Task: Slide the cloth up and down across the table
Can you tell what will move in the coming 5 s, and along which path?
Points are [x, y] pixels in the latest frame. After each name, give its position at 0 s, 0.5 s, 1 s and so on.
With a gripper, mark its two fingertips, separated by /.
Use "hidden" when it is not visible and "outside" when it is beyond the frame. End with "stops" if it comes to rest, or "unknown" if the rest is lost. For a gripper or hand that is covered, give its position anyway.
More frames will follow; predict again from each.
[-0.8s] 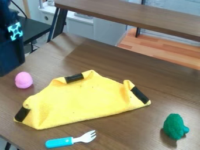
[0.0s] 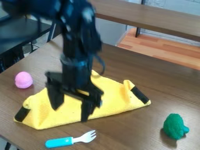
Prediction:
yellow cloth with black patches: [82, 100] [82, 100] [82, 100] [82, 100] [88, 93] [97, 84] [107, 74] [106, 85] [106, 97] [100, 105] [108, 96]
black robot gripper: [55, 110]/[84, 122] [62, 105]/[85, 116] [58, 99]/[79, 107] [65, 103]/[83, 112] [75, 98]/[93, 106] [85, 88]/[102, 95] [95, 78]/[112, 84] [93, 89]/[110, 97] [91, 101]/[107, 111] [85, 110]/[101, 122] [93, 100]/[111, 110]

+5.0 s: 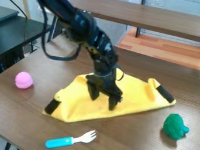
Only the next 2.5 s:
yellow cloth with black patches: [108, 96] [117, 81] [120, 74] [113, 83] [106, 91] [100, 98]
black robot gripper: [93, 100]/[111, 110] [104, 84]/[121, 92] [107, 78]/[124, 84] [99, 86]/[116, 94] [91, 95]/[108, 104] [85, 102]/[101, 112]

